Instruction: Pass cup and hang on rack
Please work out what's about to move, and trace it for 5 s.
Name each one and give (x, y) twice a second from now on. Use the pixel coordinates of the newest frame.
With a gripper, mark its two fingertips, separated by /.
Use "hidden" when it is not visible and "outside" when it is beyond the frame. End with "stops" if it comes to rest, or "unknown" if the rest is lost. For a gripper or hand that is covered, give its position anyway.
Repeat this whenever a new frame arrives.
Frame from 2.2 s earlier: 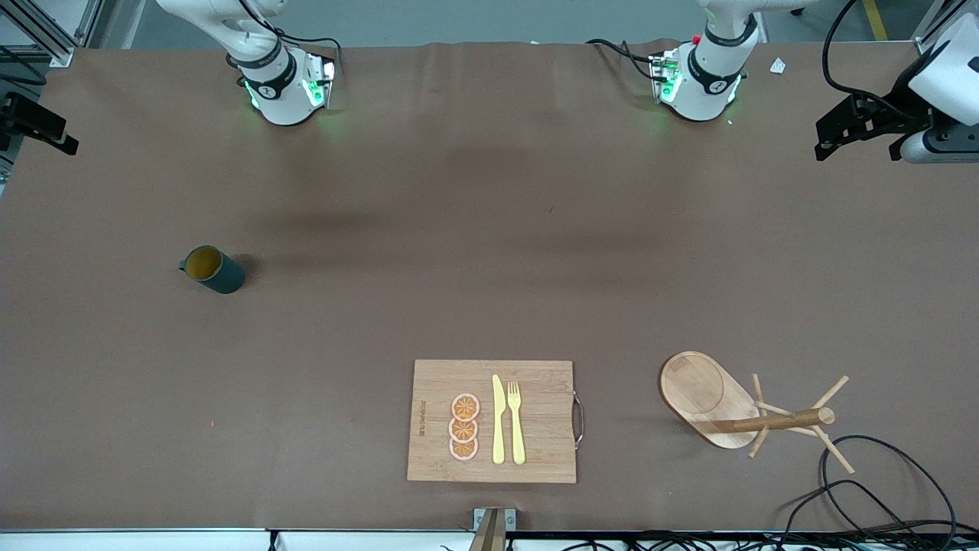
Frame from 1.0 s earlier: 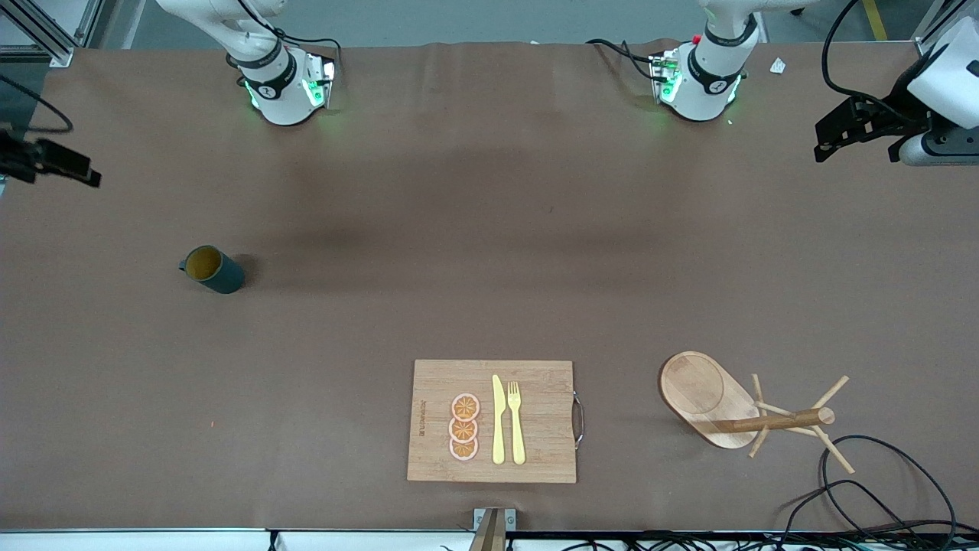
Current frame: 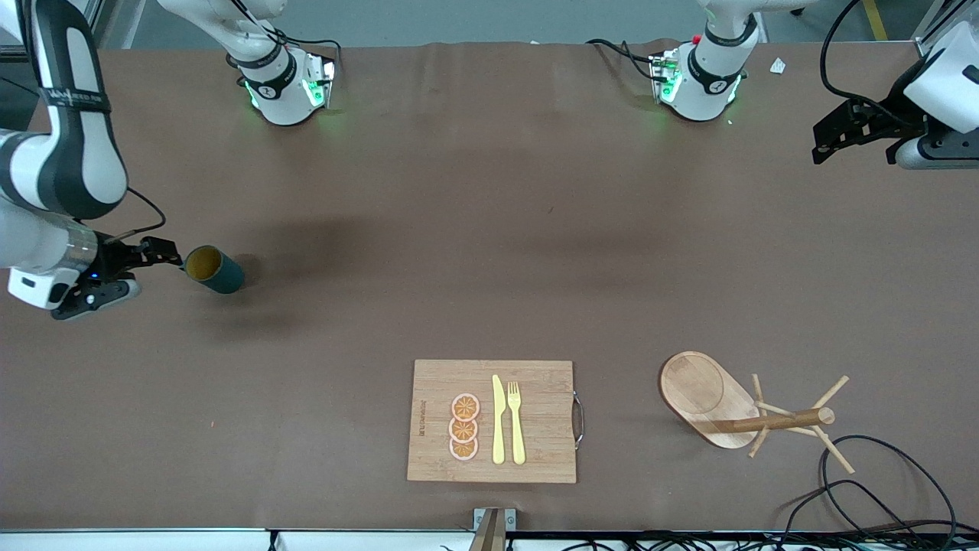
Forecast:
dark teal cup: (214, 269) (214, 269) (214, 269) (216, 268) (220, 265) (252, 260) (337, 254) (420, 255) (468, 266) (480, 265) (491, 263)
robot's right gripper: (135, 278)/(178, 261) (163, 286)/(199, 261) (170, 289)/(203, 262) (187, 283)/(205, 268) (198, 274)/(199, 273) (226, 266)/(227, 265) (315, 253)/(317, 253) (409, 251)/(411, 252) (452, 262)/(453, 262) (476, 260)/(478, 260) (469, 260)/(487, 261)

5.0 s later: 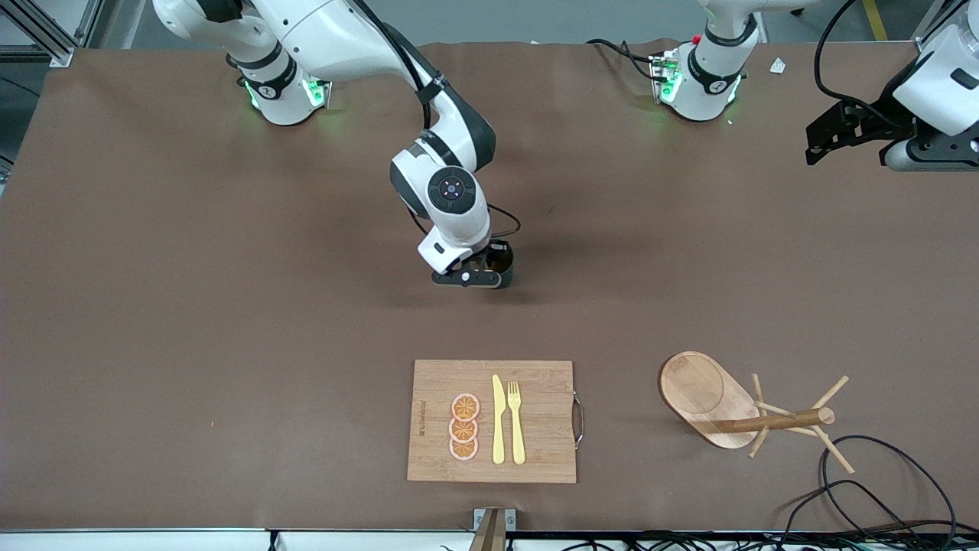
robot's left gripper: (811, 159)/(879, 160) (737, 155)/(803, 154) (645, 151)/(707, 145) (573, 166)/(630, 154) (510, 185)/(560, 169) (463, 195)/(503, 175) (458, 214)/(492, 192) (457, 245)/(490, 223) (464, 255)/(494, 233) (463, 257)/(494, 235) (470, 257)/(491, 241)
robot's right gripper: (468, 261)/(488, 261) (409, 259)/(453, 255) (245, 267)/(295, 268) (120, 268)/(173, 265) (63, 242)/(120, 241) (52, 239)/(110, 243) (74, 229)/(130, 239) (75, 222)/(133, 230) (55, 200)/(114, 208) (39, 170)/(99, 180) (41, 161)/(100, 170)

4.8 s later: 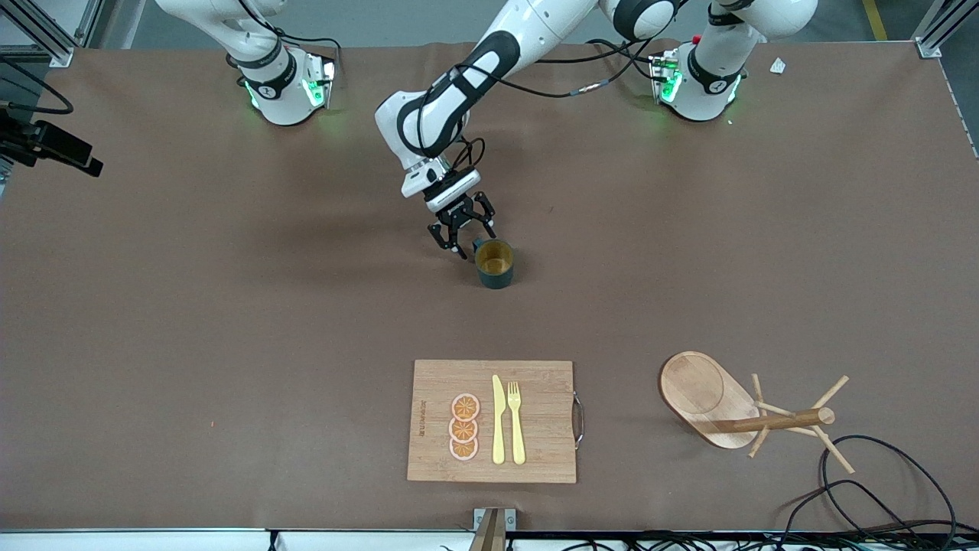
dark teal cup: (493, 263) (493, 263) (492, 264) (491, 265) (519, 269) (580, 299) (631, 348) (672, 379) (703, 398) (720, 390) (730, 392)
robot's left gripper: (466, 257)/(493, 237) (474, 255)/(488, 244) (477, 253)/(484, 248) (470, 254)/(477, 249) (490, 257)/(498, 249) (553, 275)/(560, 266) (618, 335)/(622, 325) (673, 370)/(674, 358) (705, 387)/(705, 375) (728, 380)/(727, 369) (740, 383)/(739, 371)
robot's right gripper: (38, 161)/(98, 170) (39, 159)/(99, 168) (37, 160)/(99, 166) (35, 162)/(98, 163) (36, 161)/(99, 164) (36, 161)/(98, 163) (37, 161)/(99, 163) (41, 161)/(104, 162) (28, 144)/(93, 145) (27, 147)/(92, 149) (40, 143)/(105, 144)

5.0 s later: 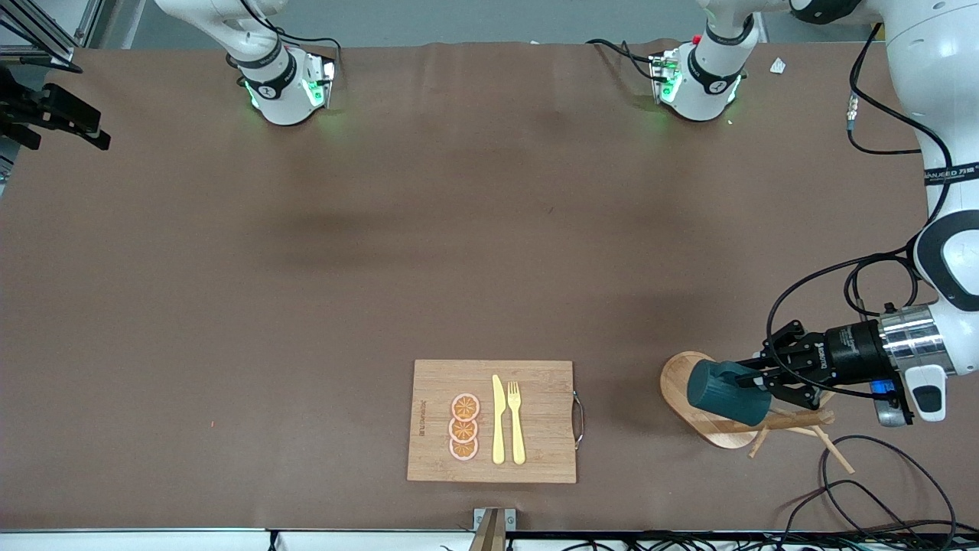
dark teal cup: (730, 392) (743, 397) (752, 398) (753, 399) (755, 401) (756, 404) stops
robot's left gripper: (739, 382)/(738, 371) (754, 389)/(752, 378) (771, 389)/(768, 378) (768, 389)/(765, 378) (773, 392)/(770, 380) (775, 392)/(772, 381) (781, 391)/(777, 378) (791, 396)/(779, 351) (800, 331)/(797, 286) (761, 256)/(792, 225) (751, 223)/(812, 208)
robot's right gripper: (41, 144)/(105, 144) (27, 142)/(92, 144) (15, 141)/(81, 143) (20, 141)/(85, 144) (16, 142)/(82, 145) (18, 143)/(84, 147) (23, 152)/(89, 155) stops

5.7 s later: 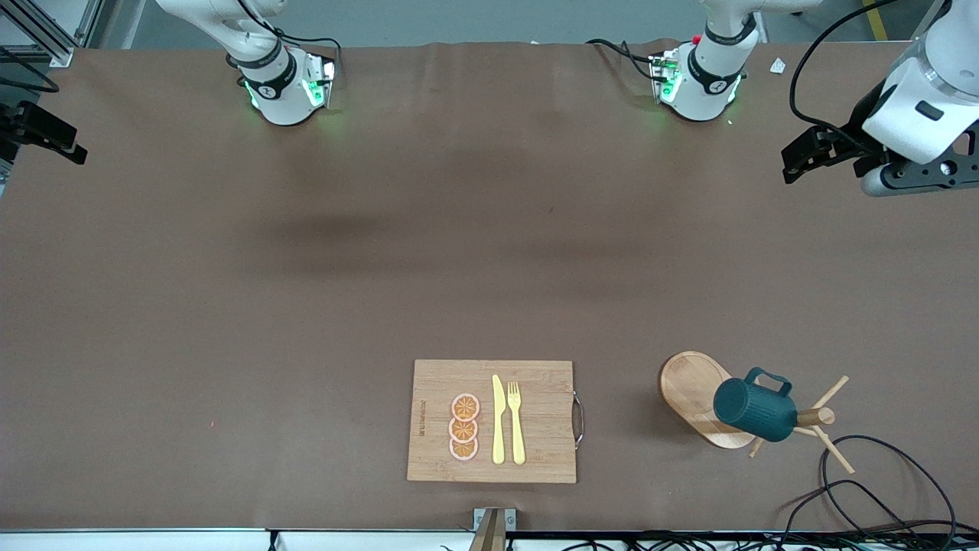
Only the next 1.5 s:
robot's left gripper: (789, 178)/(854, 171) (802, 160)/(867, 154) (804, 154)/(870, 151) (808, 153)/(876, 150)

